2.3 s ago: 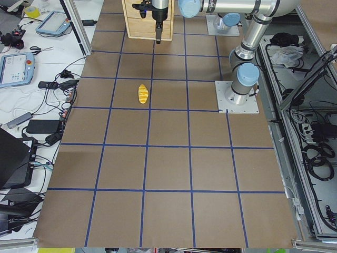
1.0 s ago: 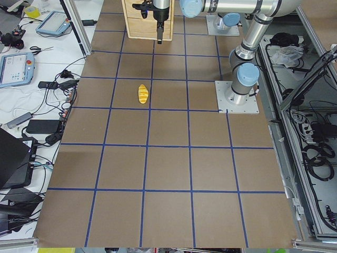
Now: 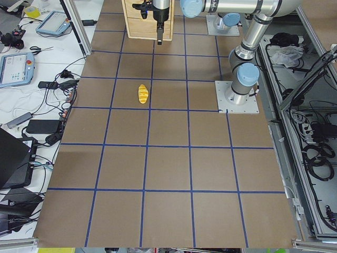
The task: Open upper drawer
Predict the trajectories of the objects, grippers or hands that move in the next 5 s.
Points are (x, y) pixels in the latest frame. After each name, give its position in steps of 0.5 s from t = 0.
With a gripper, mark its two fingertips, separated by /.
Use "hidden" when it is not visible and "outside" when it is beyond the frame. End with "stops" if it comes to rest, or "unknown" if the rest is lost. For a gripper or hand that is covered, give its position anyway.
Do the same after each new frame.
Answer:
robot's left gripper: (162, 46)/(162, 34) (162, 48)/(162, 36) (160, 48)/(159, 36) (156, 41)/(155, 30) (154, 36)/(151, 24) (152, 26)/(148, 14) (150, 22)/(146, 10) (150, 19)/(146, 7) (151, 18)/(148, 6) stops

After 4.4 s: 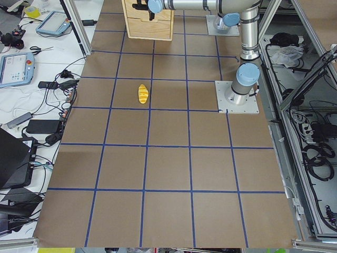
wooden drawer with black handle: (148, 6) (148, 6) (148, 6) (148, 6) (148, 7) (148, 8) (148, 10) (147, 12) (147, 14) (147, 16) (147, 17)
robot's left gripper: (152, 19)/(148, 8) (152, 20)/(149, 9) (152, 21)/(149, 10) (151, 22)/(148, 10) (149, 23)/(147, 12) (148, 25)/(146, 14) (147, 28)/(145, 17) (145, 30)/(143, 20) (143, 33)/(142, 23) (142, 35)/(141, 24) (141, 37)/(139, 26)

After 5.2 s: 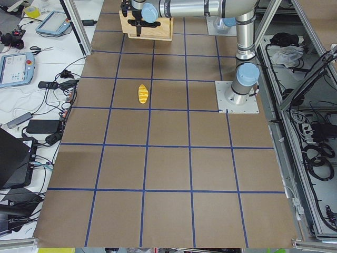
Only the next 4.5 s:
robot's left gripper: (141, 37)/(139, 26) (141, 38)/(139, 27) (140, 40)/(138, 29) (141, 38)/(139, 27) (142, 33)/(140, 22) (143, 31)/(142, 19) (145, 45)/(145, 33) (148, 56)/(149, 45) (153, 48)/(154, 38) (157, 47)/(158, 36)

